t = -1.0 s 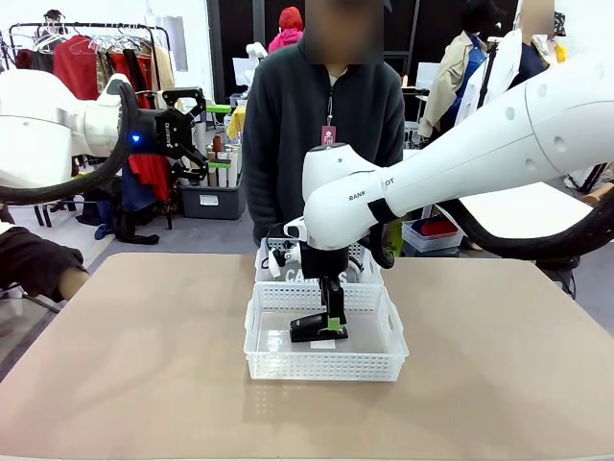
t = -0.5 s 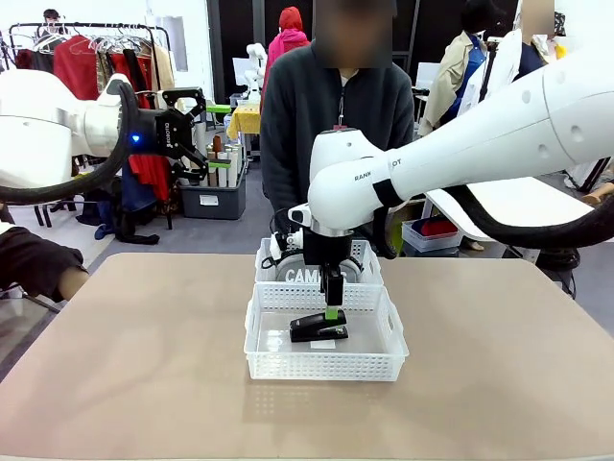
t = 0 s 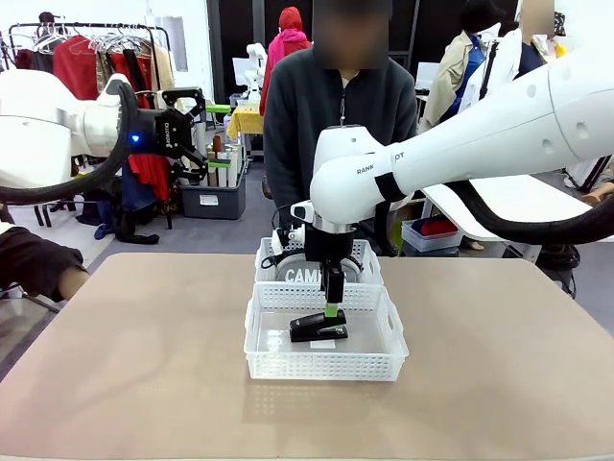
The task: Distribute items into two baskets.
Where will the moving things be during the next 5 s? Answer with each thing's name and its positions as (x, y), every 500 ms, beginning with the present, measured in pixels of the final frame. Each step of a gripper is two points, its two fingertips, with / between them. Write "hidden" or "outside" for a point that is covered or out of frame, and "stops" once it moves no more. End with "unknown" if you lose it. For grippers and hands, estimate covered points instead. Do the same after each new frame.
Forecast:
robot's right gripper: (326, 291)/(329, 315) (327, 292)/(329, 316) (338, 278)/(330, 286) (365, 246)/(352, 232) (387, 235)/(376, 209) (386, 237)/(376, 210) (411, 193)/(412, 149) (433, 172)/(440, 125) (434, 166)/(441, 120) stops

